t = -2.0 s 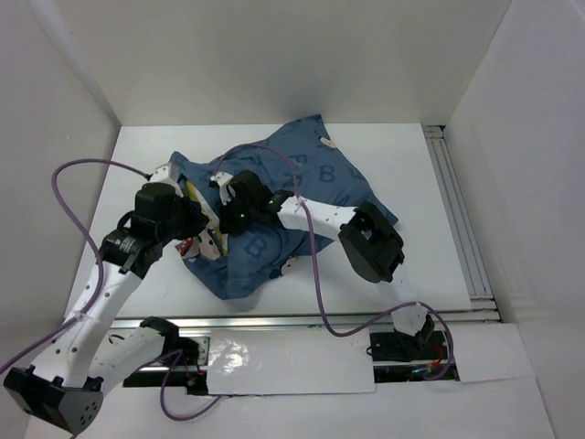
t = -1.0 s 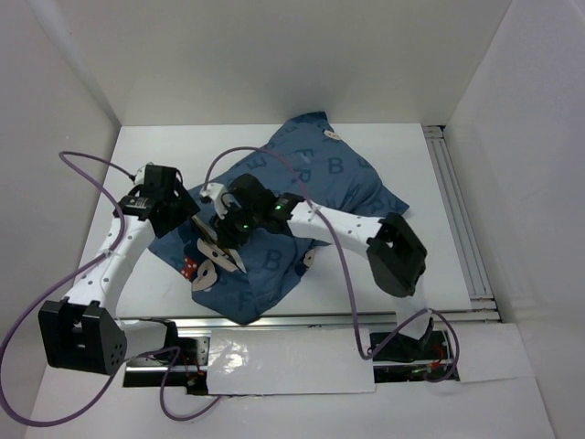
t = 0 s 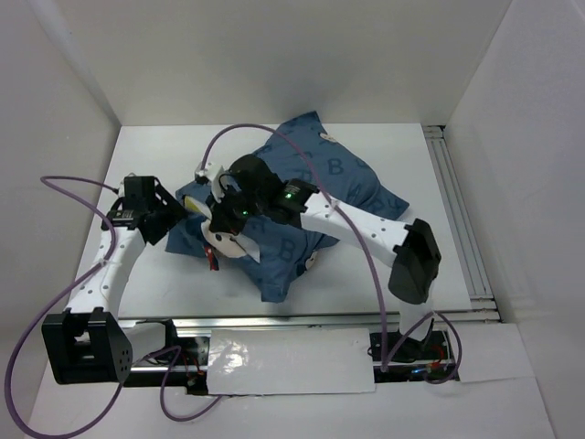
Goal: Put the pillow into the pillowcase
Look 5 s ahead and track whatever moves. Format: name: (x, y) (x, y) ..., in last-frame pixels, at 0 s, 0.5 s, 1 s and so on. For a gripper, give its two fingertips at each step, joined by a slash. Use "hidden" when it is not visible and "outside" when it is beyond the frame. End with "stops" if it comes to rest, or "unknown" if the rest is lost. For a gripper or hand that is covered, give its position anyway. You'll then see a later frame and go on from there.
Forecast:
blue cartoon pillowcase: (287, 207) (287, 207) (280, 219) (281, 220) (282, 220) (282, 220) (283, 220) (291, 214) (297, 208) (297, 202) (291, 203)
white and yellow pillow: (285, 203) (285, 203) (285, 212) (285, 212) (285, 212) (285, 212) (287, 212) (291, 206) (296, 198) (295, 193) (292, 193)
robot's left gripper: (166, 232)/(184, 214) (173, 232)/(191, 215) (175, 233)/(191, 219) (192, 260)/(201, 251) (197, 260)/(197, 260) (186, 253)/(186, 253) (189, 252)/(202, 241) (198, 238)/(221, 229) (220, 226)/(245, 223) (226, 213)/(254, 207) (227, 209)/(227, 209)
robot's right gripper: (210, 230)/(210, 230) (225, 219)/(225, 219) (211, 242)/(212, 240) (228, 247)/(237, 235) (204, 245)/(220, 221) (201, 238)/(211, 223) (213, 224)/(213, 224) (220, 195)/(220, 195) (226, 186)/(226, 186) (243, 157)/(243, 157) (246, 164)/(246, 164)

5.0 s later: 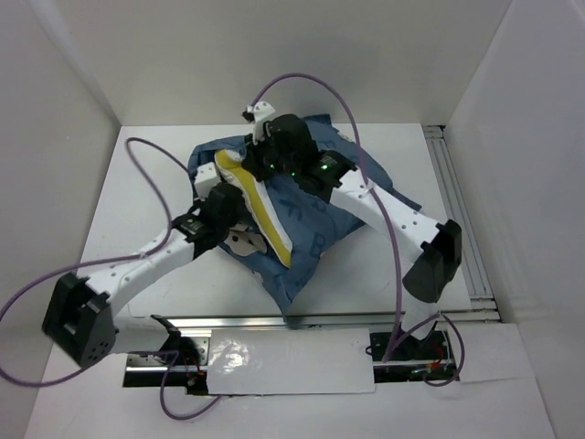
blue cartoon pillowcase: (292, 203) (279, 209) (279, 210) (279, 211) (279, 213) (279, 214) (277, 214) (277, 214) (295, 195) (293, 193) (287, 206)
robot's left gripper: (226, 208)/(226, 208) (194, 204)/(194, 204) (202, 211)/(202, 211) (188, 138)/(190, 138) (202, 201)/(210, 198) (205, 218)/(212, 215) (237, 251)/(246, 249) (246, 242)/(246, 242) (249, 224)/(249, 224) (239, 214)/(239, 214) (208, 241)/(237, 233)
robot's right gripper: (246, 164)/(246, 164) (234, 197)/(234, 197) (219, 197)/(219, 197) (228, 205)/(228, 205) (217, 221)/(228, 208) (241, 220)/(256, 203) (265, 244)/(280, 229) (266, 246)/(282, 232) (257, 233)/(271, 223) (260, 227)/(275, 219) (278, 214)/(296, 202)

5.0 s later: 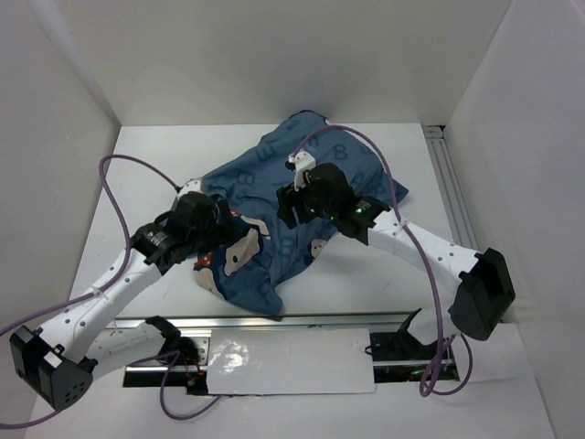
blue cartoon pillowcase: (287, 207) (282, 208) (284, 203) (286, 201) (286, 202) (286, 202) (287, 201) (288, 202) (283, 207) (274, 211) (271, 213)
robot's left gripper: (208, 241)/(237, 233) (217, 243)/(244, 237) (225, 238)/(251, 232) (229, 235)/(254, 229) (220, 224)/(246, 216) (247, 224)/(263, 220) (245, 210)/(263, 202) (194, 247)/(218, 233) (192, 255)/(215, 240) (191, 254)/(202, 244) (198, 250)/(223, 234)
robot's right gripper: (278, 214)/(296, 202) (277, 240)/(282, 236) (282, 219)/(282, 219) (285, 215)/(285, 215) (272, 220)/(281, 210) (271, 195)/(271, 195) (263, 196)/(263, 196) (253, 220)/(253, 220) (239, 212)/(239, 212) (208, 233)/(214, 226) (259, 174)/(285, 157)

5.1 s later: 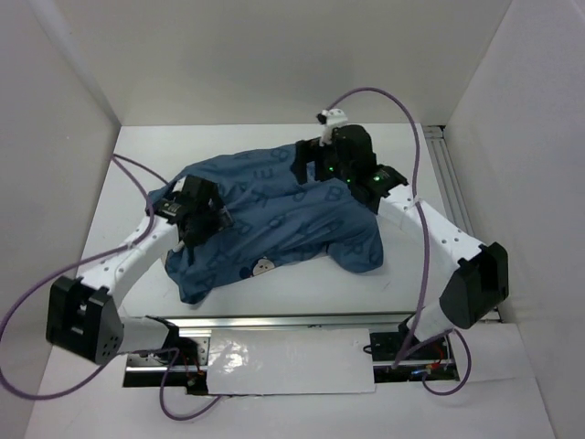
blue cartoon pillowcase: (271, 213) (271, 210) (264, 208) (282, 174) (274, 194) (273, 194) (273, 194) (274, 194) (270, 189) (291, 165) (328, 124)
robot's left gripper: (204, 240)/(230, 225) (226, 222)/(226, 222) (219, 220)/(219, 220) (223, 179)/(223, 179) (203, 189)/(229, 178) (154, 263)/(172, 239) (154, 262)/(168, 239) (164, 242)/(164, 242) (162, 242)/(162, 242) (157, 207)/(157, 207) (141, 155)/(141, 155)
robot's right gripper: (292, 167)/(320, 158) (344, 184)/(364, 184) (335, 177)/(335, 177) (348, 122)/(348, 122) (329, 182)/(356, 177) (356, 201)/(384, 209) (361, 221)/(389, 231) (359, 246)/(385, 256) (356, 251)/(356, 251) (384, 86)/(384, 86) outside

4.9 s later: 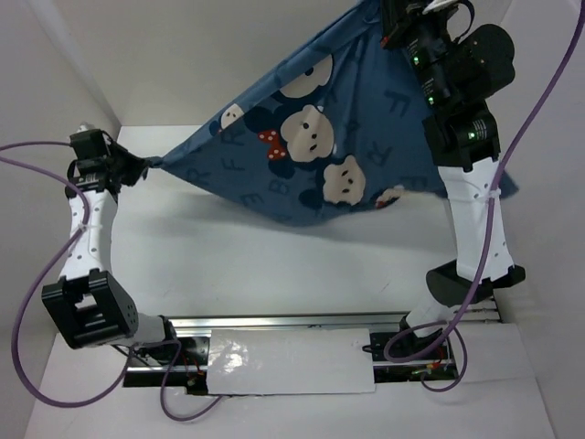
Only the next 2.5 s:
blue cartoon pillowcase: (334, 128) (312, 112) (306, 111) (322, 142) (278, 195) (289, 194)
robot's left gripper: (148, 163)/(148, 163) (112, 116)/(112, 116) (106, 125)/(106, 125) (24, 91)/(24, 91) (115, 130)/(115, 130) (142, 173)/(159, 155)
robot's right gripper: outside outside outside outside (397, 66)/(397, 66) (378, 125)/(402, 128)

